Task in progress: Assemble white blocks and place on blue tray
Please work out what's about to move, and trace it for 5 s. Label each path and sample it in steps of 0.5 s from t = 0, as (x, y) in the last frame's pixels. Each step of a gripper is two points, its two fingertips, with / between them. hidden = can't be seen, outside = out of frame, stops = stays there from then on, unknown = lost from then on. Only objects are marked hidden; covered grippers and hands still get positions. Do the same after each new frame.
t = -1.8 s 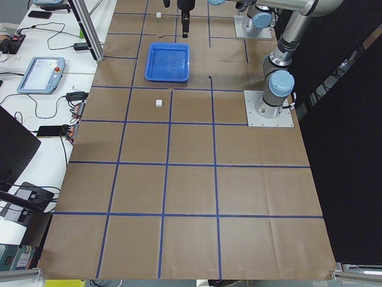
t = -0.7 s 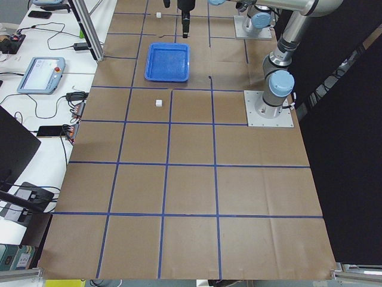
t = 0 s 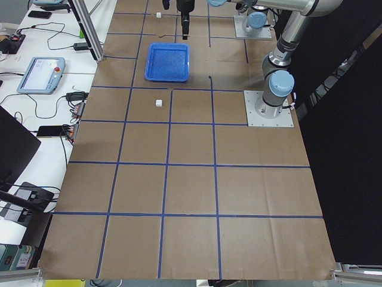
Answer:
white block: (159, 103) (159, 103) (159, 103) (159, 103) (159, 103) (158, 101) (156, 94) (161, 80) (167, 66) (169, 60) (171, 57)
robot's left gripper: (185, 40)/(184, 29) (172, 65)/(173, 52) (161, 89)/(162, 77) (160, 103)/(162, 91) (160, 107)/(162, 96) (160, 106)/(161, 101) (158, 96)/(159, 91) (163, 73)/(163, 69) (169, 64)/(170, 60) (171, 64)/(174, 61) (169, 60)/(174, 59)
robot's right gripper: outside outside outside outside outside (163, 10)/(152, 9) (166, 15)/(154, 15) (166, 17)/(157, 17) (164, 17)/(158, 17) (163, 17)/(158, 17) (161, 11)/(157, 10)

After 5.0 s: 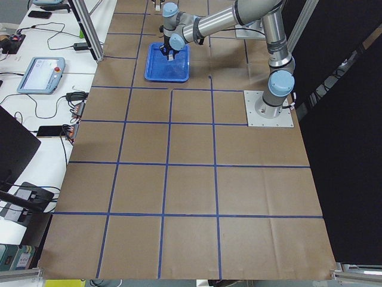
white block: (158, 8) (162, 6) (166, 4) hidden hidden hidden hidden (163, 33) (167, 45) (170, 56) (171, 57)
robot's left gripper: (169, 60)/(174, 59) (170, 63)/(175, 62) (171, 64)/(176, 64) (171, 65)/(177, 65) (167, 61)/(181, 60) (173, 50)/(187, 46) (181, 40)/(195, 32) (184, 33)/(195, 24) (189, 34)/(193, 22) stops
robot's right gripper: (161, 11)/(157, 10) (164, 4)/(159, 3) (171, 5)/(166, 4) (171, 6)/(166, 6) (170, 7)/(165, 7) (170, 11)/(165, 11) (167, 21)/(162, 20) (166, 37)/(160, 37) (170, 52)/(165, 51) (174, 58)/(169, 58) (176, 60)/(171, 59)

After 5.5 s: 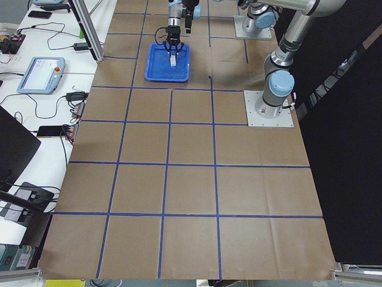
robot's right gripper: (177, 60)/(171, 60) (177, 62)/(172, 62) (178, 63)/(172, 62) (177, 63)/(172, 62) (177, 63)/(172, 62) (177, 63)/(172, 63) (177, 63)/(172, 62) (177, 62)/(171, 62) (176, 56)/(163, 54) (173, 42)/(161, 39) (175, 23)/(166, 18)

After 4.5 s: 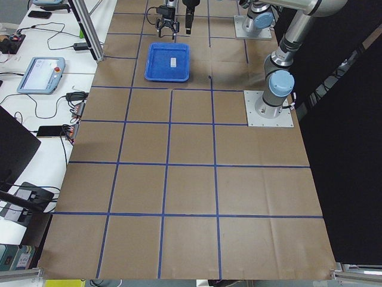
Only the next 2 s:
robot's right gripper: (173, 42)/(161, 39) (175, 23)/(166, 18) (178, 9)/(176, 2) outside outside

